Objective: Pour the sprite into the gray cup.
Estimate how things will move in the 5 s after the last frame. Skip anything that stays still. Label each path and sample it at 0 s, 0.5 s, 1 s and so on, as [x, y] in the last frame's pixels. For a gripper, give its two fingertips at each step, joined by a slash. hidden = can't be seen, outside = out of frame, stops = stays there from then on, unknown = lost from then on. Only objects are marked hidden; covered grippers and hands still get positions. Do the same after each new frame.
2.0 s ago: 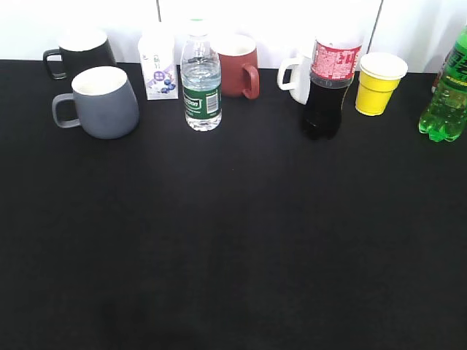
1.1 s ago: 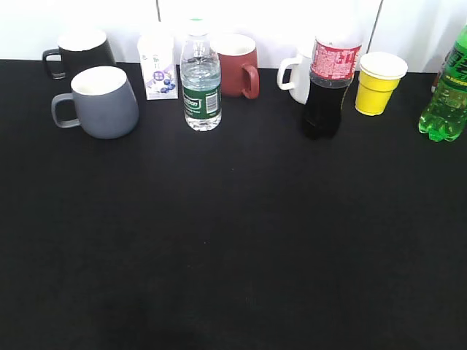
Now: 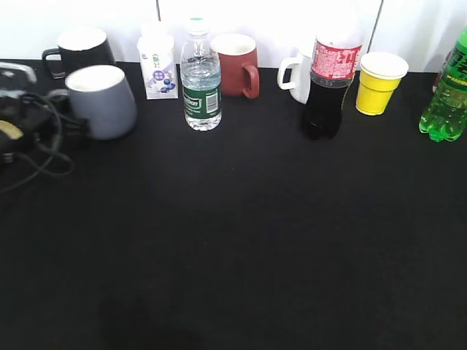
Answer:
gray mug: [96, 102] [67, 117] [67, 115] [70, 116] [84, 127] [156, 177] [160, 185] [160, 193] [162, 198] [162, 200] [157, 190]
green Sprite bottle: [451, 89] [451, 89] [451, 89] [453, 89] [457, 93] [383, 89] [254, 93] [260, 93] [264, 87] [263, 87] [264, 76]
robot's left gripper: [63, 102]/[68, 103] [32, 101]/[37, 102] [32, 99]/[37, 100] [34, 99]/[39, 100] [50, 105]/[55, 107] [134, 139]/[138, 142] [140, 144]/[144, 147] [138, 147]/[142, 151] [142, 149]/[145, 153] [142, 149]/[146, 153] [138, 147]/[142, 150]
robot's right gripper: outside outside [458, 128]/outside [437, 87]/outside [454, 84]/outside [335, 130]/[365, 110] [279, 118]/[290, 84] [286, 85]/[291, 50] [295, 72]/[298, 37] [294, 70]/[295, 36] [290, 70]/[300, 34]

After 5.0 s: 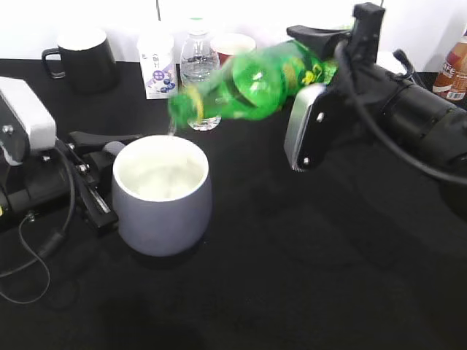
gray mug: [160, 195] [127, 142] [88, 100] [93, 100] [98, 99] [101, 99] stops
green Sprite bottle: [260, 78] [316, 52] [413, 66] [425, 71] [436, 77] [446, 82] stops
robot's left gripper: [139, 147]/[143, 151] [95, 116]/[100, 118] [48, 92]/[53, 93] [56, 100]/[71, 102] [60, 87]/[79, 92] [63, 73]/[83, 78] [60, 75]/[81, 80] outside outside stops
robot's right gripper: [291, 70]/[299, 34] [278, 60]/[307, 50] [370, 73]/[405, 71] [390, 71]/[426, 70] outside [428, 89]/[457, 89] [442, 112]/outside outside outside stops

